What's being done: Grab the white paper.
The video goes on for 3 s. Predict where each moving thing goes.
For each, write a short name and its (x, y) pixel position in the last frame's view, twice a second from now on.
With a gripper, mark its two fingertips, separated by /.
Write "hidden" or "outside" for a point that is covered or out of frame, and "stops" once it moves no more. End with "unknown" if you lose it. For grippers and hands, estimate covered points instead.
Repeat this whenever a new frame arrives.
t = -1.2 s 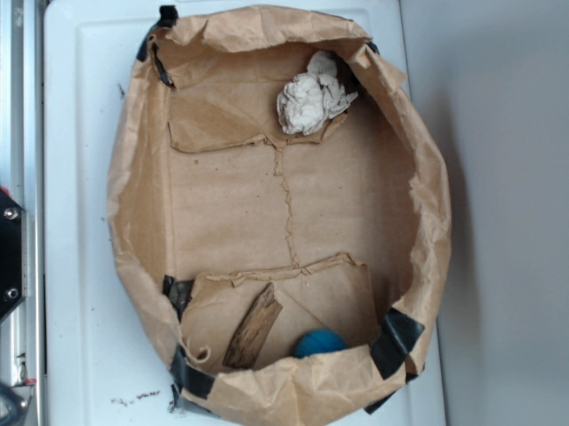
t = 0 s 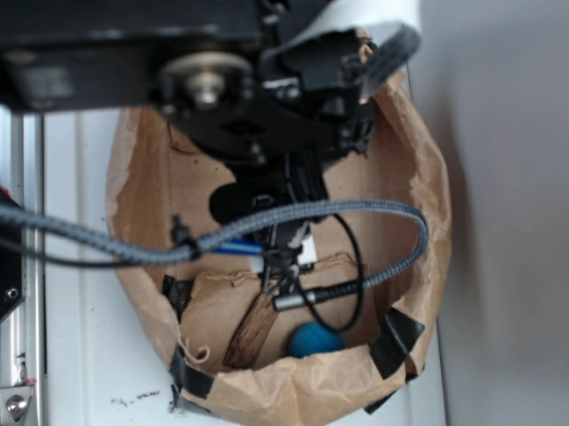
crumpled white paper: hidden hidden hidden (313, 96) hidden hidden (276, 138)
robot's right gripper: (275, 140)/(298, 250) (279, 139)/(303, 248) (295, 120)/(332, 193) (298, 69)/(342, 135) (298, 47)/(340, 110) (302, 89)/(329, 138) (268, 97)/(284, 160)

